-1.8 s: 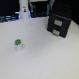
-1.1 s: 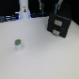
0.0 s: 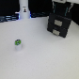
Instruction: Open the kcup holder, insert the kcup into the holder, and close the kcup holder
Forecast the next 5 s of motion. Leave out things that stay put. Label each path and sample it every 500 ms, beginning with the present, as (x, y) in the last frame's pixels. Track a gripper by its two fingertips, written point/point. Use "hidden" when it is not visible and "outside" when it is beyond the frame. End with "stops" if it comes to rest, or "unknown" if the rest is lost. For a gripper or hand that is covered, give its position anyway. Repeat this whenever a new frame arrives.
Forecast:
black k-cup holder drawer with silver handle: (59, 21) (59, 21) (59, 21) (59, 21) (59, 21) (59, 21) (59, 22) (59, 23) (58, 25) (58, 27) (58, 28)
robot gripper: (54, 13)/(65, 16) (54, 18)/(65, 20) (55, 22)/(64, 25) (54, 24)/(64, 27) (55, 25)/(62, 27) (55, 25)/(62, 27) (54, 26)/(62, 28) (53, 28)/(61, 31) (52, 31)/(61, 34) (51, 34)/(60, 37) (50, 36)/(60, 40)

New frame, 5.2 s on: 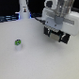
robot gripper: (49, 37)/(59, 42) (49, 38)/(59, 42) (48, 37)/(60, 44) (43, 34)/(55, 44) (39, 30)/(47, 42) (35, 30)/(40, 42) (32, 31)/(33, 43) (26, 33)/(25, 44) (19, 36)/(18, 48) (18, 40)/(16, 51) (18, 41)/(17, 50)

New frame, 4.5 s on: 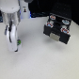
white k-cup with green lid: (18, 45) (18, 45) (18, 45) (21, 39) (24, 28) (32, 18) (42, 14) (49, 11) (53, 10) (56, 13) (57, 15)
robot gripper: (18, 40)/(16, 51) (18, 41)/(17, 50) (18, 42)/(17, 50) (20, 36)/(19, 43) (23, 25)/(22, 32) (28, 16)/(32, 21) (37, 12)/(42, 16) (44, 10)/(51, 13) (48, 9)/(56, 12) (52, 12)/(59, 14) (53, 14)/(60, 17)

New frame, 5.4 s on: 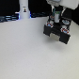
white k-cup with green lid: (57, 17) (59, 18) (60, 18) (59, 20) (58, 22) (58, 24) (58, 25) stops
robot gripper: (53, 16)/(60, 19) (55, 17)/(62, 20) (56, 18)/(64, 20) (55, 20)/(62, 23) (54, 22)/(61, 25) (54, 24)/(61, 27) (52, 22)/(63, 25) (52, 20)/(64, 23) (50, 20)/(63, 23) (47, 25)/(61, 29) (47, 35)/(61, 40)

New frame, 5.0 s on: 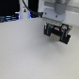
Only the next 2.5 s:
black k-cup holder drawer with silver handle: (58, 29) (58, 29) (58, 28) (58, 27) (59, 25) (59, 23)
robot gripper: (47, 35)/(61, 40) (49, 39)/(63, 42) (52, 38)/(64, 40) (54, 38)/(64, 38) (56, 35)/(65, 34) (58, 30)/(65, 29)

